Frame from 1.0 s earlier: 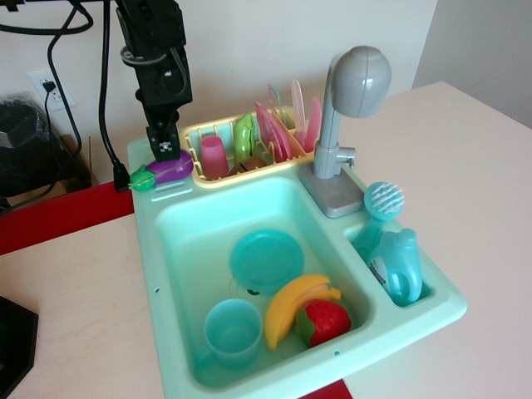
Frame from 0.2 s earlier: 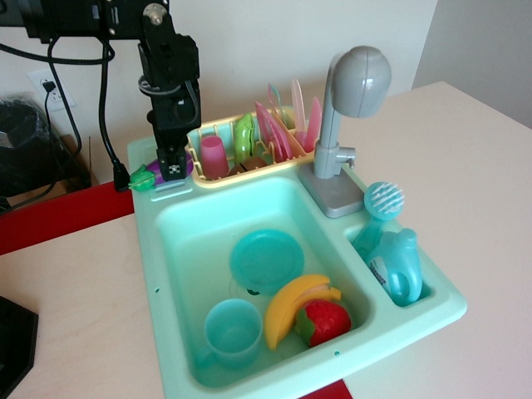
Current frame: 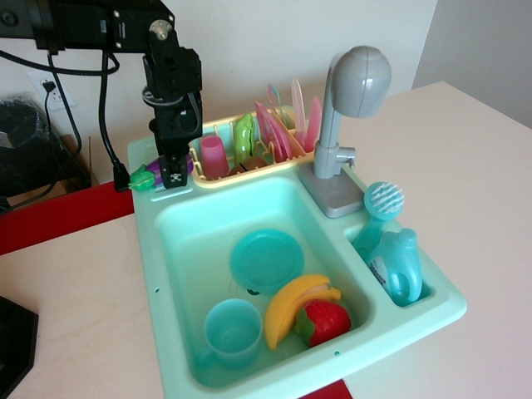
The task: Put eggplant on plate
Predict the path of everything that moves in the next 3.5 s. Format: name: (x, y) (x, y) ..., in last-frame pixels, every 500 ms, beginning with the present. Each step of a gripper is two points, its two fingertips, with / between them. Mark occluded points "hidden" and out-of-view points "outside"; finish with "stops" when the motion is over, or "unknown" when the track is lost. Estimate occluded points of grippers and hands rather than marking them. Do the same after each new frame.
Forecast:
purple toy eggplant: (164, 170) (164, 174) (179, 171) (206, 197) (234, 222) (262, 248) (268, 252) (269, 252)
black robot gripper: (176, 187)/(169, 167) (176, 191)/(168, 169) (190, 189)/(182, 170) (219, 216)/(211, 195) (248, 244)/(239, 220) (278, 272)/(268, 244) (243, 235)/(232, 213) (202, 193)/(190, 177)

